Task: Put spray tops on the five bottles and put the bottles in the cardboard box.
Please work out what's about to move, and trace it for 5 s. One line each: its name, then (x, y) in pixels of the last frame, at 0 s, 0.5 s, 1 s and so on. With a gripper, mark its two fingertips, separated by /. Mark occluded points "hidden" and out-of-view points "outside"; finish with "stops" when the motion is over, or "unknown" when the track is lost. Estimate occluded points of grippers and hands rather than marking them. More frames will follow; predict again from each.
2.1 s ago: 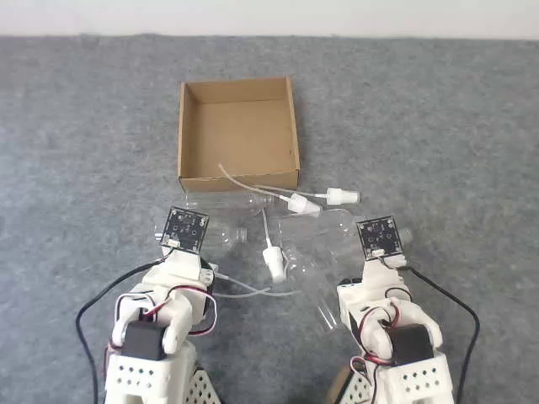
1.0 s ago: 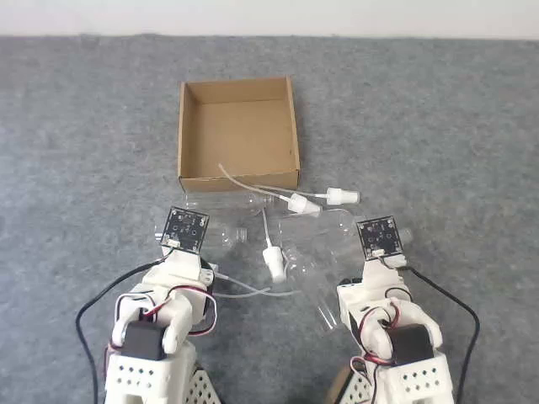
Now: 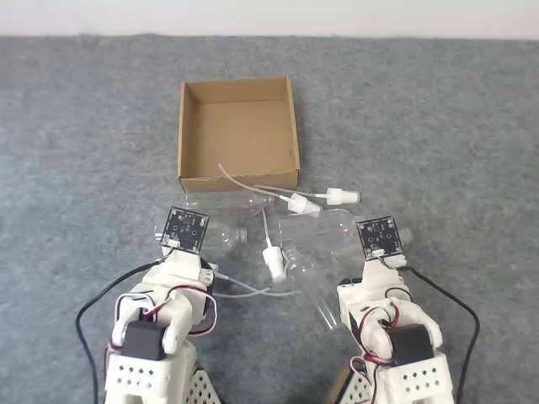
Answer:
right gripper: (357, 281)/(364, 280) (357, 281)/(364, 280) (357, 281)/(364, 280) (357, 281)/(364, 280) (357, 281)/(364, 280) (357, 281)/(364, 280) (365, 282)/(372, 281) (379, 274)/(387, 273) (382, 265)/(390, 263) (386, 256)/(394, 253) (379, 251)/(388, 247)

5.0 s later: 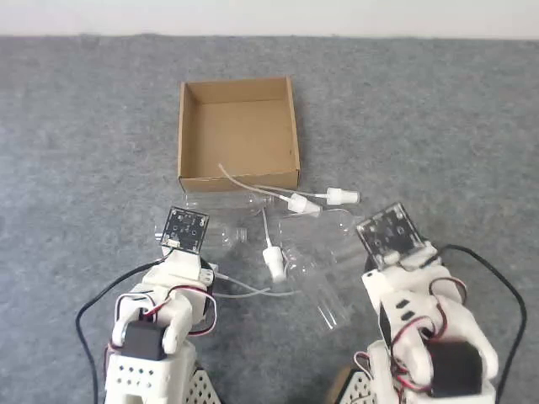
right gripper: (379, 251)/(388, 247) (346, 257)/(356, 251) (322, 268)/(341, 256) (308, 273)/(336, 254) (296, 280)/(329, 258) (289, 284)/(324, 262) (290, 289)/(325, 265) (290, 286)/(324, 264) (290, 284)/(323, 262) stops

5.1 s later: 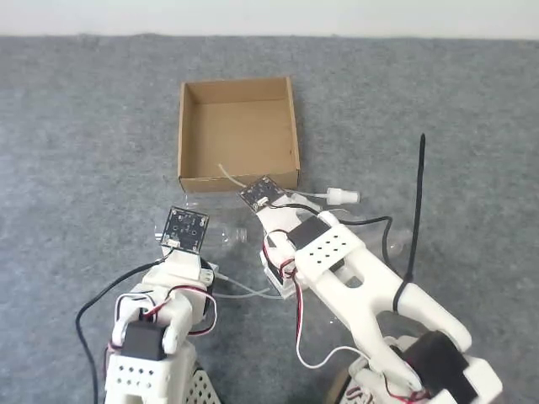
clear plastic bottle: (312, 281) (311, 279) (310, 271) (310, 264) (309, 257) (317, 244) (315, 226) (318, 229) (320, 230) stops
right gripper: (290, 279)/(320, 259) (288, 277)/(318, 257) (287, 271)/(319, 251) (286, 266)/(319, 245) (286, 260)/(320, 239) (286, 246)/(327, 224) (280, 226)/(321, 202) (283, 231)/(325, 203) (285, 229)/(327, 203) (287, 227)/(328, 204) (290, 225)/(330, 205)

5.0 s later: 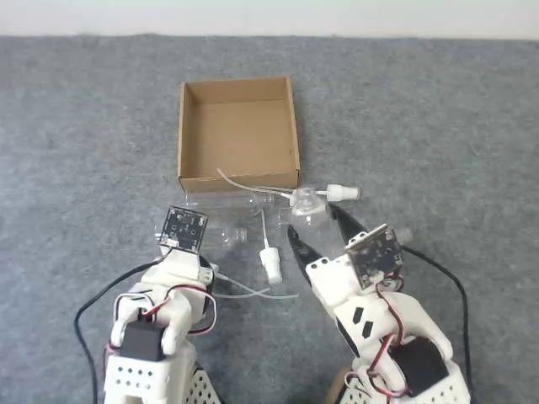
clear plastic bottle: (323, 232) (328, 220) (328, 220) (344, 211) stops
white spray top with tube: (229, 279) (229, 279) (229, 279) (229, 279) (229, 279) (229, 279) (229, 279) (229, 279) (229, 279) (224, 287) (216, 299)
white spray top with tube: (197, 293) (197, 293) (197, 293) (197, 293) (197, 293) (197, 293) (197, 293) (197, 293) (197, 293) (196, 291) (191, 308)
left gripper: (187, 270)/(194, 272) (172, 266)/(179, 268) (168, 263)/(176, 264) (170, 247)/(184, 250) (173, 247)/(194, 248) (176, 248)/(203, 247) (181, 252)/(209, 250) (183, 254)/(212, 251) (180, 252)/(210, 250) (183, 260)/(210, 258) (189, 268)/(215, 265)
right gripper: (290, 225)/(330, 205) (297, 210)/(339, 194) (297, 210)/(339, 194) (313, 199)/(356, 187) stops

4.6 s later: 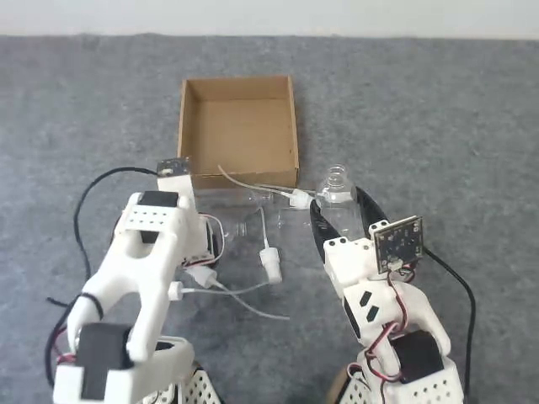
white spray top with tube: (222, 289) (214, 302) (213, 289) (212, 276) (216, 270) (228, 274) (240, 278) (246, 280) (237, 281) (227, 283) (227, 284)
white spray top with tube: (195, 290) (190, 312) (185, 301) (180, 289) (180, 284) (185, 288) (190, 292) stops
open cardboard box: (238, 132) (238, 132) (238, 128) (238, 123) (238, 120) stops
clear plastic bottle: (227, 199) (227, 199) (229, 193) (230, 187) (231, 183) stops
clear plastic bottle: (200, 230) (200, 230) (202, 223) (203, 217) (206, 213) (208, 212) stops
left gripper: (184, 262)/(211, 260) (190, 269)/(216, 266) (196, 256)/(219, 255) (202, 243)/(223, 245) (211, 238)/(231, 241) (223, 243)/(243, 247) (236, 248)/(255, 253) (241, 250)/(260, 256) (237, 251)/(255, 257) (234, 254)/(251, 261) (233, 255)/(251, 262)

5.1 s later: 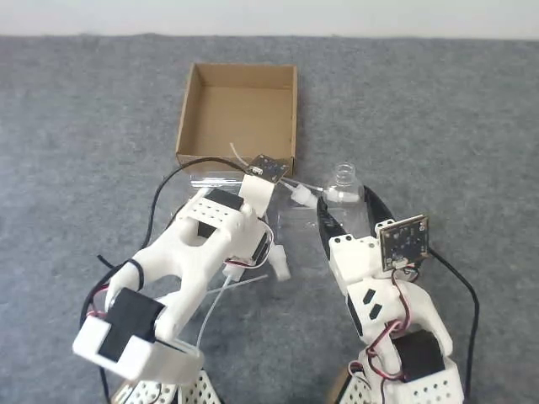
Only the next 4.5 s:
clear plastic bottle: (350, 209) (348, 210) (348, 210) (344, 211) (343, 212) (343, 212) (339, 214) (333, 217) (326, 221) (322, 226)
white spray top with tube: (227, 284) (230, 285) (226, 273) (215, 249) (227, 197) (230, 172) (222, 177) (214, 178) (206, 177) (191, 182)
white spray top with tube: (192, 295) (194, 298) (187, 300) (183, 304) (200, 316) (204, 328) stops
left gripper: (233, 255)/(251, 263) (239, 257)/(255, 265) (229, 237)/(246, 244) (212, 208)/(230, 212) (223, 143)/(244, 146) (222, 123)/(244, 126) (208, 131)/(231, 134) (193, 136)/(218, 137) (177, 139)/(204, 139) (157, 149)/(184, 149)
right gripper: (320, 197)/(364, 185) (318, 198)/(361, 186) (318, 198)/(361, 186) (314, 199)/(357, 187) (313, 201)/(356, 189) (313, 201)/(356, 189) (309, 203)/(352, 190) (302, 207)/(344, 191) (295, 212)/(336, 194) (293, 217)/(332, 199)

